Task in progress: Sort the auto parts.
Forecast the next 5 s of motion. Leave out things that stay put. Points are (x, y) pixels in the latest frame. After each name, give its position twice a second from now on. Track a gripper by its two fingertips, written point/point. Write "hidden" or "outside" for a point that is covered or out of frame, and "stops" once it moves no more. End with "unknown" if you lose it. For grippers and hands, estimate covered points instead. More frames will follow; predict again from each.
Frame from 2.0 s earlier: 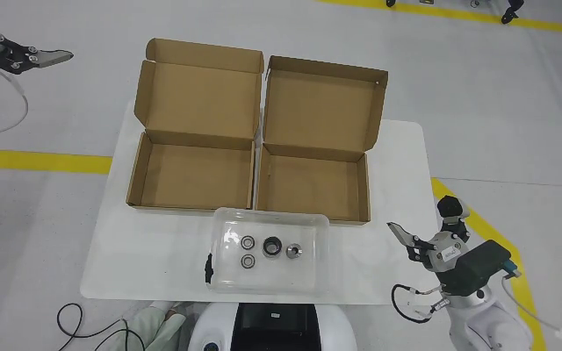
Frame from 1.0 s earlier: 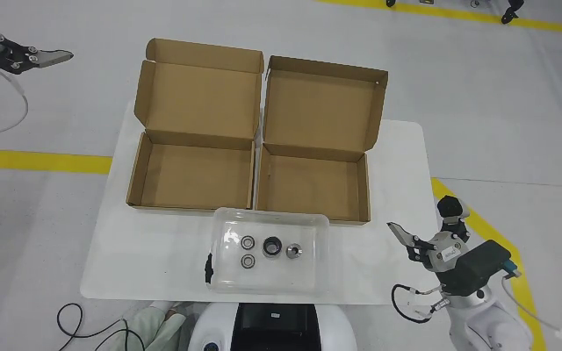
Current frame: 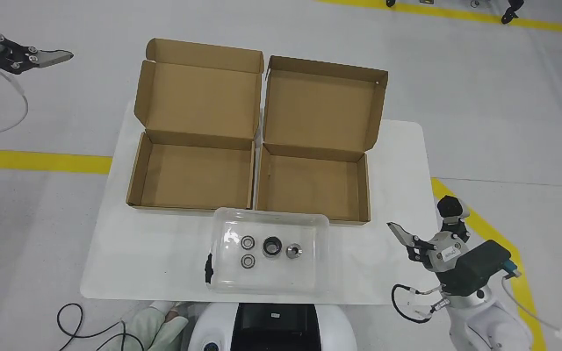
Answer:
large dark metal sleeve: (272, 247) (272, 247) (272, 247) (272, 247) (272, 247) (272, 247) (272, 247) (272, 247) (266, 246) (259, 245) (249, 238)
robot's right gripper: (387, 227)/(447, 195) (386, 227)/(445, 194) (339, 232)/(382, 188) (304, 231)/(334, 183) (302, 233)/(332, 184) (271, 272)/(281, 209) (269, 273)/(279, 221) (269, 273)/(276, 224) (266, 269)/(271, 232) (264, 258)/(266, 242) (244, 258)/(245, 239)

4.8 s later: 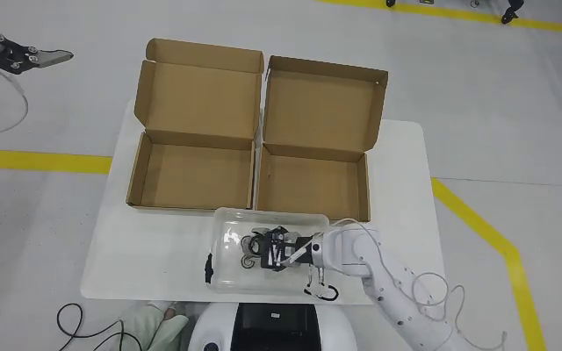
large dark metal sleeve: (256, 245) (243, 223) (245, 181) (263, 148) (270, 146) (276, 149) (284, 164) (286, 174) (283, 177) stops
robot's right gripper: (251, 259)/(252, 241) (236, 238)/(239, 217) (236, 201)/(241, 173) (260, 171)/(269, 135) (262, 164)/(273, 130) (266, 160)/(276, 138) (276, 173)/(283, 157) (276, 180)/(284, 167) (275, 177)/(282, 165) (271, 184)/(282, 166) (267, 193)/(288, 150)

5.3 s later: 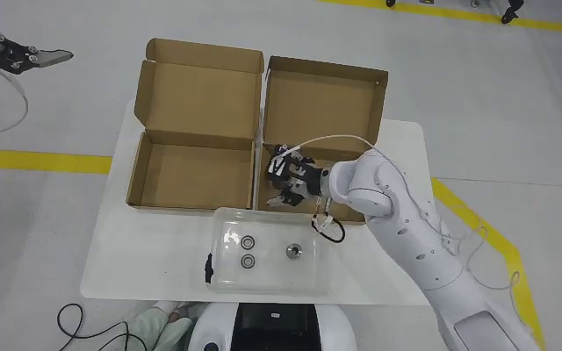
small silver metal cylinder: (293, 251) (293, 251) (293, 251) (293, 251) hidden hidden (293, 251) (293, 251) (292, 248) (280, 243) (284, 236)
robot's right gripper: (268, 207)/(288, 157) (272, 253)/(282, 195) (271, 262)/(279, 202) (275, 264)/(283, 201) (291, 282)/(293, 220) (299, 283)/(299, 233) (299, 280)/(299, 233) (293, 275)/(293, 234) (294, 255)/(294, 247) (280, 253)/(280, 244) (259, 239)/(259, 228)

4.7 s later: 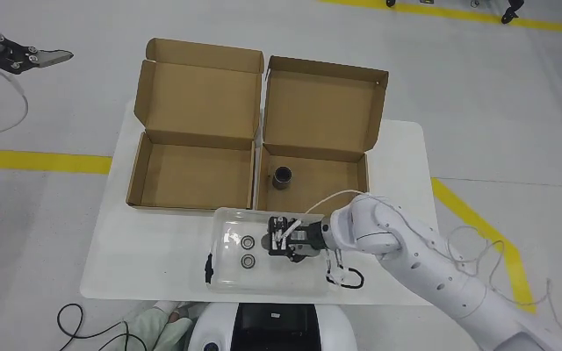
small silver metal cylinder: (272, 241) (291, 233) (310, 224) (328, 219) (313, 204) (304, 191) (305, 189) (306, 193) (305, 192) (304, 189) (302, 188)
robot's right gripper: (271, 252)/(271, 242) (262, 232)/(263, 220) (293, 226)/(296, 211) (321, 237)/(324, 219) (313, 226)/(316, 210) (290, 197)/(294, 187) (298, 196)/(304, 191) (299, 196)/(305, 191) (297, 195)/(303, 189) (297, 192)/(303, 187) (293, 193)/(305, 183)

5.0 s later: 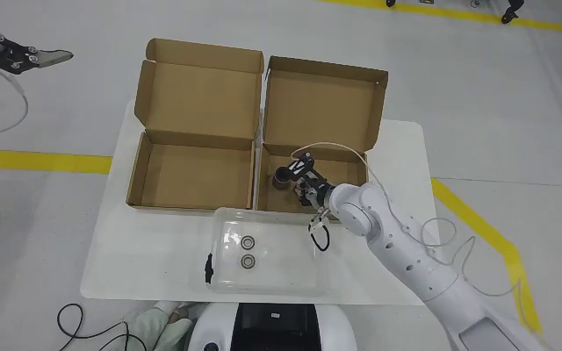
robot's right gripper: (293, 193)/(305, 183) (292, 180)/(307, 167) (281, 205)/(298, 179) (262, 259)/(270, 227) (252, 267)/(257, 242) (242, 261)/(247, 237) (241, 261)/(246, 236) (241, 258)/(246, 233) (244, 255)/(250, 231) (245, 257)/(250, 232) (245, 246)/(246, 242)

